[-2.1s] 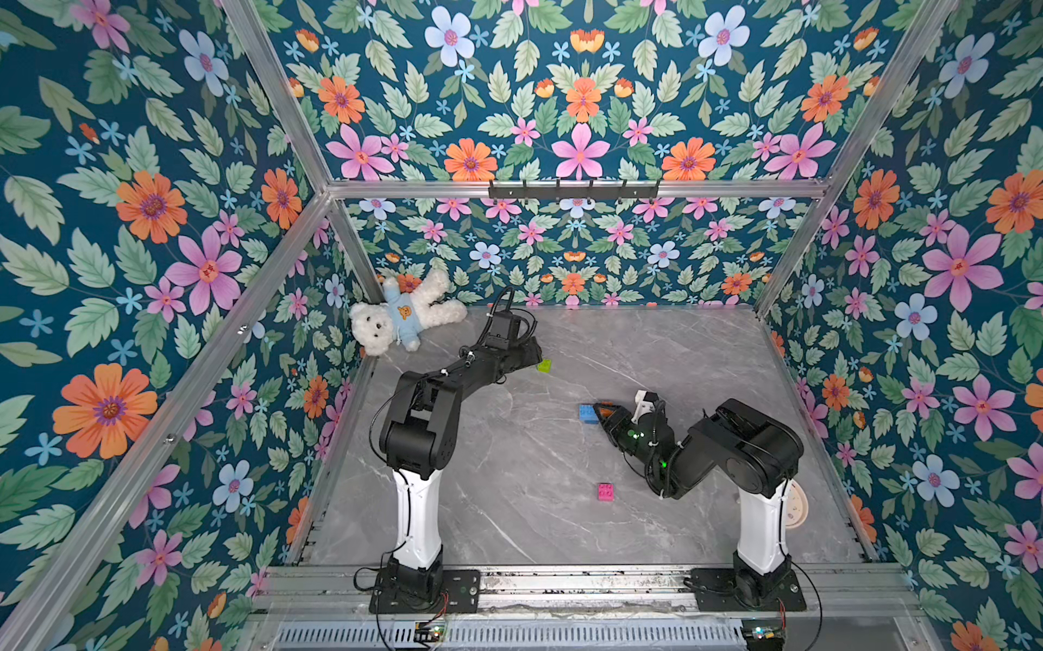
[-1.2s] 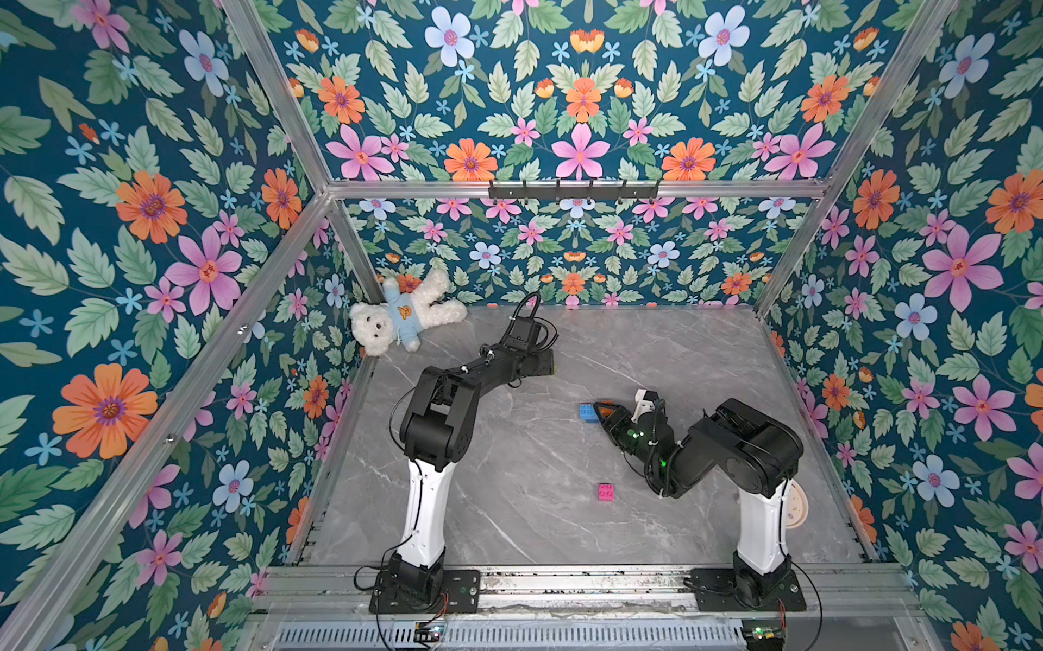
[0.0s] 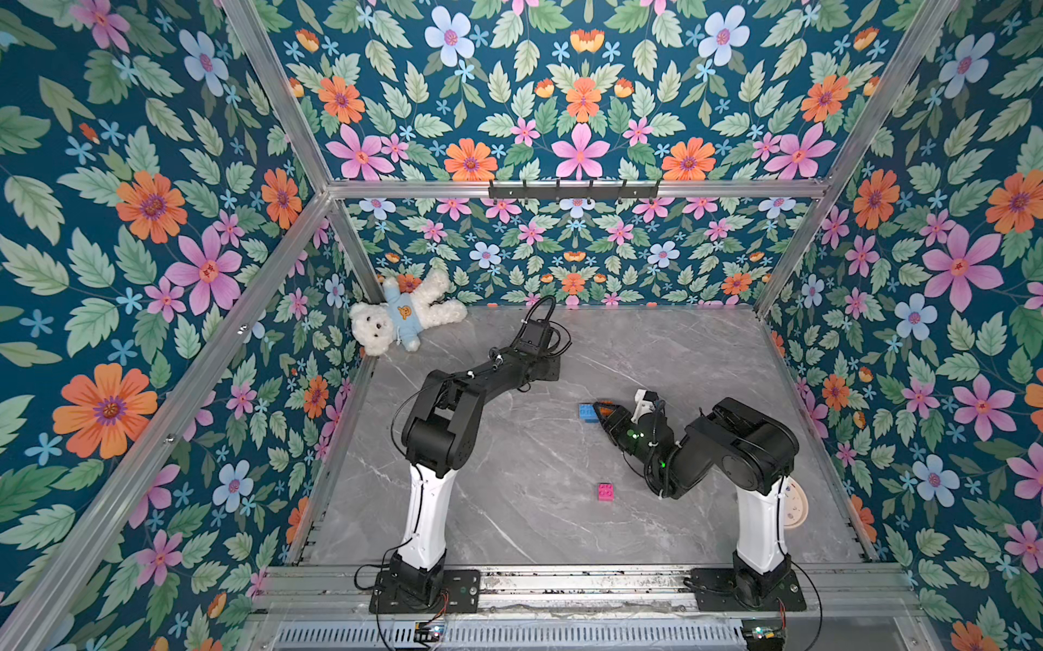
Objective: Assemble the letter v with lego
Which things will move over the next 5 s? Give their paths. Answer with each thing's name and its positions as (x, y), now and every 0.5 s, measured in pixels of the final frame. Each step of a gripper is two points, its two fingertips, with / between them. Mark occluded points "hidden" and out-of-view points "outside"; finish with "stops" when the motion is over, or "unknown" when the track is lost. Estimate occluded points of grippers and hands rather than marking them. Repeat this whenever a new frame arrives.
robot's left gripper: (546, 367)/(554, 367) (561, 402)/(572, 401) (570, 407)/(581, 406) (574, 404)/(585, 402) (574, 407)/(585, 406) (572, 408)/(584, 407) (573, 408)/(584, 407) (573, 409)/(584, 409) (572, 411)/(583, 411) (566, 407)/(586, 406) (546, 401)/(576, 396)

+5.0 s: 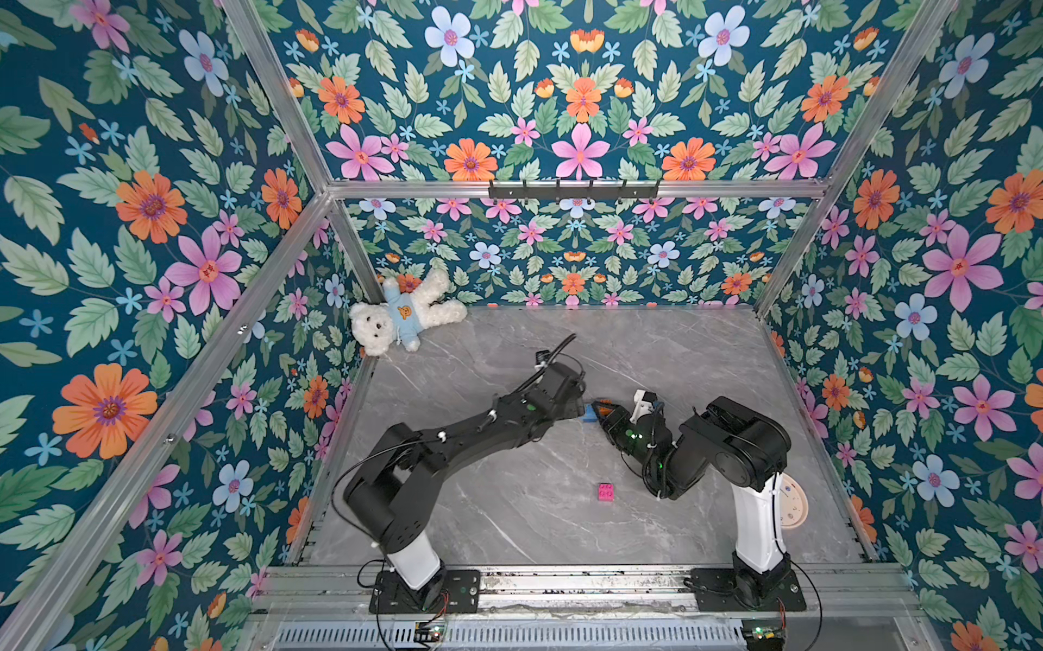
robot's left gripper: (546, 401)/(576, 396) (549, 416)/(568, 402) (560, 414)/(573, 401) (565, 413)/(576, 401) (570, 414)/(581, 405) (572, 415)/(583, 407) (571, 418)/(583, 407) (567, 415)/(578, 403) (568, 413)/(578, 402) stops

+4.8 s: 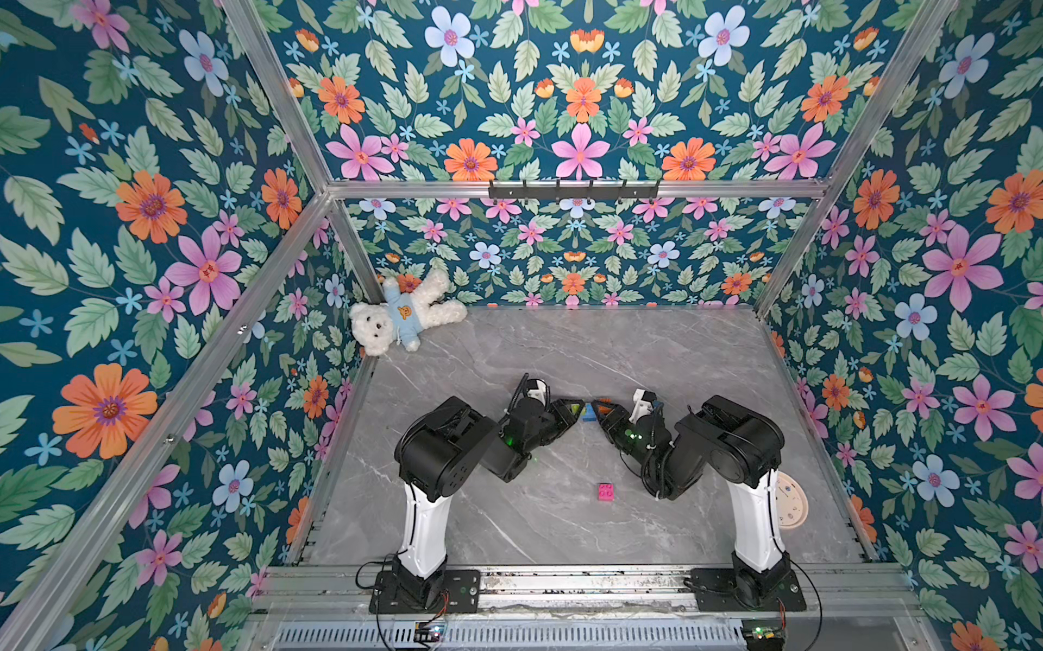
lime green lego brick: (577, 409) (577, 409) (578, 409) (579, 409) (579, 409) (579, 409) (583, 408) (584, 417) (581, 435) stops
blue lego piece: (590, 413) (590, 413) (590, 413) (590, 413) (590, 413) (590, 413) (595, 414) (599, 423) (598, 435) stops
robot's left gripper: (573, 411)/(581, 403) (575, 412)/(584, 403) (578, 414)/(585, 403) (578, 415)/(583, 406) (579, 414)/(584, 405) (580, 413)/(585, 404) (561, 416)/(573, 395) (537, 394)/(561, 381) (512, 396)/(544, 388) stops
robot's right gripper: (595, 404)/(600, 412) (596, 403)/(601, 411) (596, 403)/(601, 411) (596, 404)/(600, 412) (596, 403)/(601, 412) (597, 403)/(601, 412) (600, 406)/(606, 416) (596, 396)/(606, 406) (590, 424)/(604, 432) (590, 427)/(609, 438) (596, 433)/(614, 444)

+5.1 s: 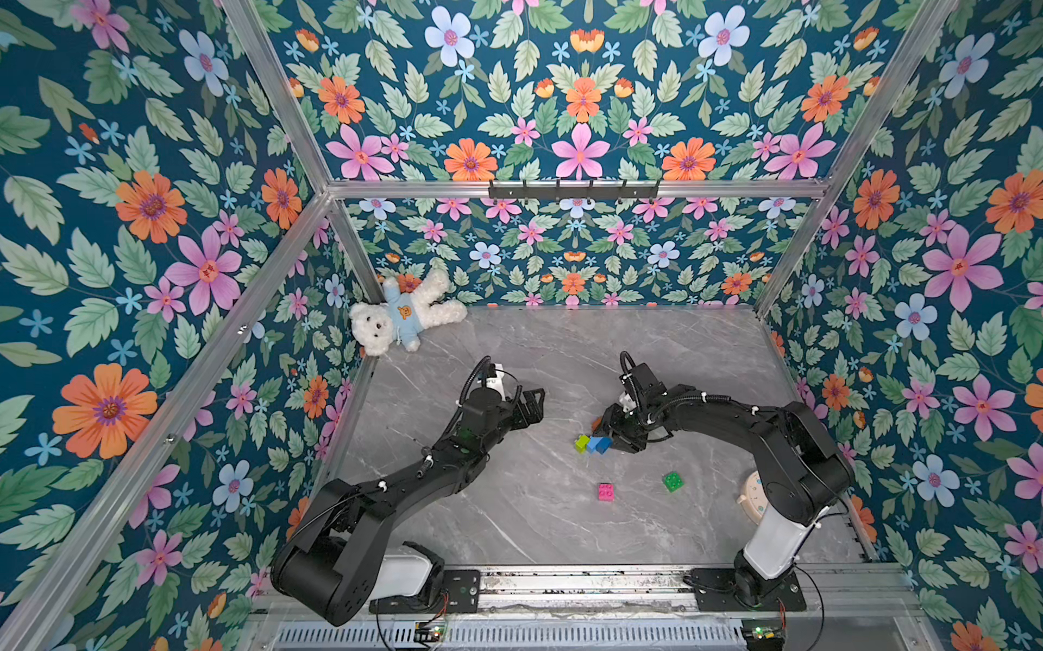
lime green lego brick: (582, 443) (559, 434) (554, 433) hidden (552, 433) (552, 433) (552, 433) hidden hidden hidden hidden
blue lego piece: (600, 443) (575, 438) (572, 436) (572, 436) hidden hidden hidden hidden hidden (565, 439) (564, 439)
orange lego brick: (598, 425) (581, 423) (579, 422) hidden hidden hidden hidden hidden hidden (574, 426) (574, 426)
robot's left gripper: (510, 399)/(542, 392) (509, 399)/(541, 392) (547, 387)/(575, 399) (573, 414)/(579, 444) (575, 423)/(581, 447) (571, 425)/(578, 445) (572, 427)/(579, 446) (571, 431)/(576, 445) (568, 435)/(570, 451) (559, 417)/(567, 455) (522, 378)/(558, 398)
robot's right gripper: (594, 434)/(610, 445) (571, 428)/(586, 438) (629, 417)/(642, 430) (641, 425)/(652, 438) (638, 425)/(649, 437) (639, 425)/(649, 437) (639, 425)/(650, 437) (639, 425)/(650, 437) (636, 453)/(651, 461) (605, 478)/(625, 483) (593, 486)/(616, 487)

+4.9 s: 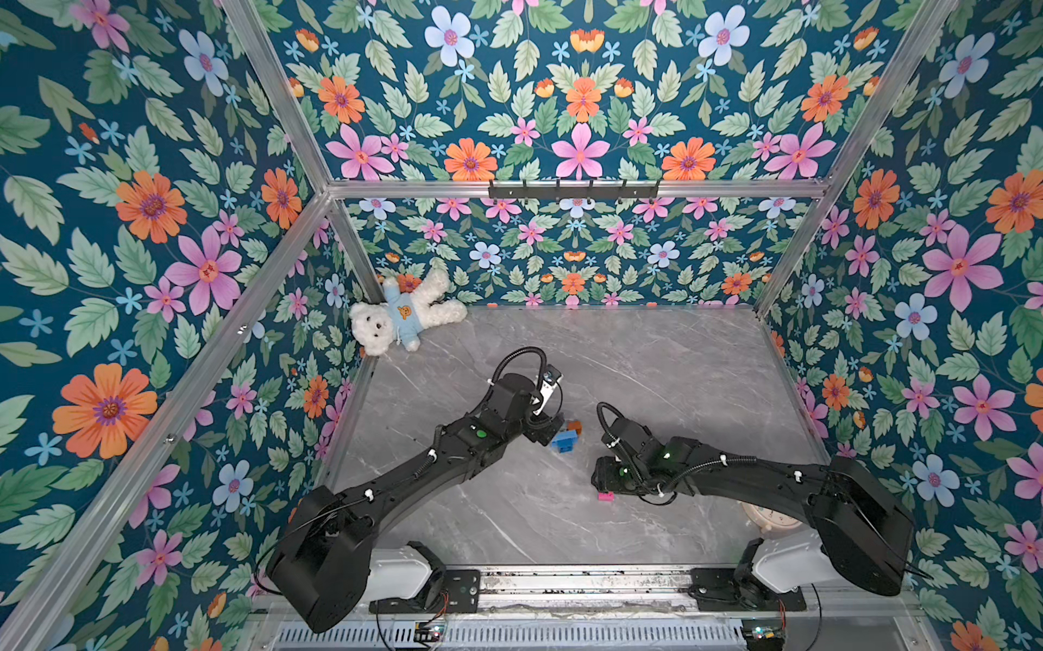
pink lego brick: (605, 492) hidden hidden (592, 410) (580, 408) (579, 409) (579, 405) (579, 404) (579, 404) (566, 389) (549, 390)
robot's left gripper: (530, 388)/(562, 415) (493, 380)/(533, 383) (495, 383)/(533, 379) (532, 388)/(557, 384) (569, 402)/(587, 404) (581, 405)/(596, 407) (589, 404)/(597, 404) (590, 404)/(596, 402) (587, 403)/(593, 401) (569, 388)/(579, 386) (535, 396)/(546, 389)
robot's right gripper: (592, 482)/(614, 484) (594, 490)/(613, 490) (600, 478)/(613, 478) (588, 420)/(596, 414) (579, 411)/(584, 398) (576, 415)/(581, 402) (576, 411)/(581, 397) (577, 409)/(582, 395) (578, 409)/(583, 395) (580, 413)/(596, 384) (591, 420)/(612, 403)

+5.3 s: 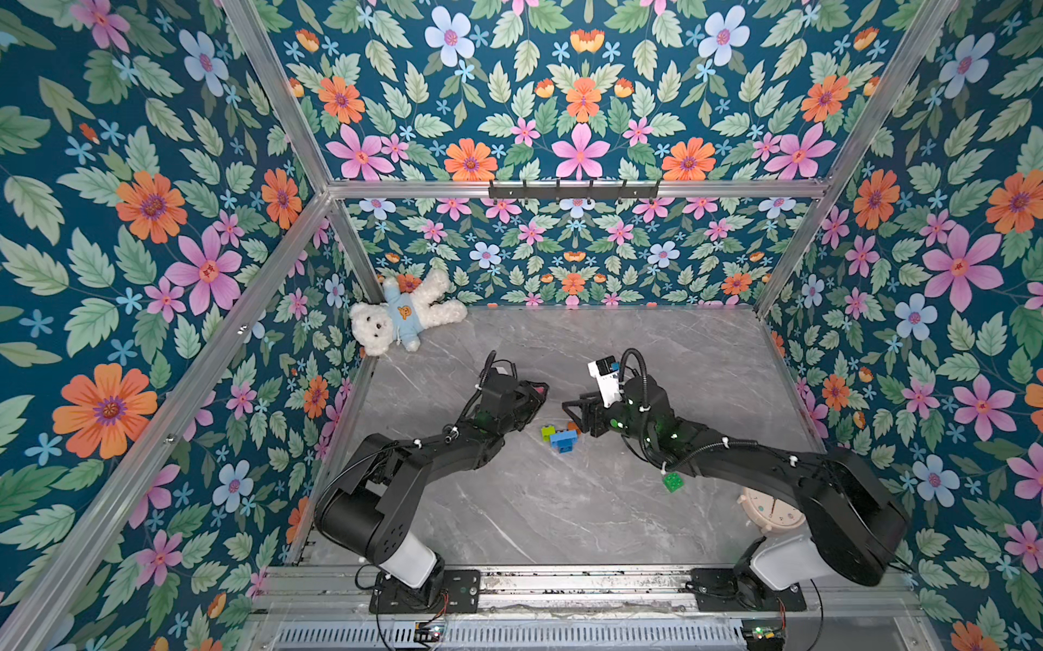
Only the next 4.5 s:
pink lego brick: (539, 391) (554, 400) (557, 399) (557, 399) (558, 399) (559, 399) (559, 399) (561, 400) (561, 400) hidden
robot's left gripper: (541, 397)/(547, 387) (558, 398)/(558, 386) (561, 396)/(561, 385) (563, 396)/(563, 385) (561, 400)/(561, 378) (516, 391)/(533, 368) (533, 380)/(560, 372) (542, 393)/(571, 387) (550, 396)/(569, 391) (555, 395)/(565, 394)
robot's right gripper: (564, 405)/(581, 398) (563, 401)/(573, 394) (556, 408)/(569, 396) (551, 399)/(561, 389) (555, 394)/(564, 386) (591, 390)/(597, 385) (597, 407)/(609, 402) (620, 410)/(634, 408) (627, 416)/(642, 413) (628, 416)/(642, 413)

